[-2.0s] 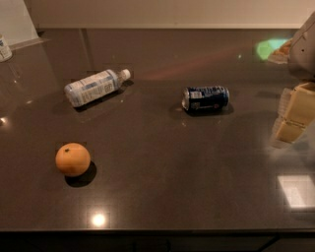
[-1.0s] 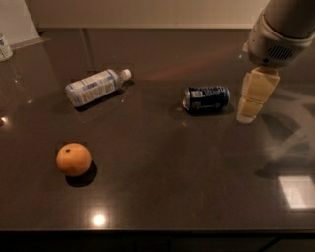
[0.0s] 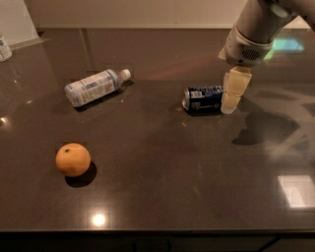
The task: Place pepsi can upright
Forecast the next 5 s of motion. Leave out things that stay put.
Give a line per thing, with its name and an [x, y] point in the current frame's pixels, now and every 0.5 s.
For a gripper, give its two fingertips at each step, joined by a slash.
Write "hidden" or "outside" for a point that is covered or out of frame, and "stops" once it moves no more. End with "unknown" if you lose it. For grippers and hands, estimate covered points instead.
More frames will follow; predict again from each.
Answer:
blue Pepsi can: [206, 98] [206, 98] [206, 98] [206, 98] [206, 99] [205, 89] [202, 76] [199, 65] [196, 61] stops
robot gripper: [226, 111]/[220, 56] [220, 115]/[212, 65] [215, 119]/[203, 71] [210, 111]/[202, 81] [209, 107]/[201, 86] [210, 97]/[198, 76] [212, 86]/[193, 64] [211, 74]/[188, 53] [210, 69]/[183, 50] stops

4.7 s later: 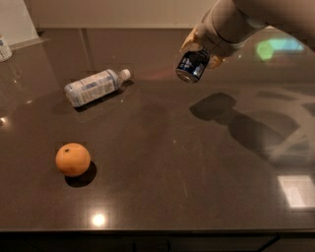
blue Pepsi can: [196, 60] [196, 59] [194, 59] [193, 63] [191, 67] [192, 70] [195, 72] [198, 71] [201, 71] [202, 71] [202, 74]
robot gripper: [210, 67]/[182, 51] [210, 67]/[181, 53] [209, 68]/[180, 57] [206, 67]/[180, 62] [202, 65]/[180, 67] [199, 66]/[182, 76] [203, 66]/[186, 81] [204, 66]/[188, 80] [205, 66]/[190, 79] [206, 67]/[191, 78] [205, 69]/[190, 80]

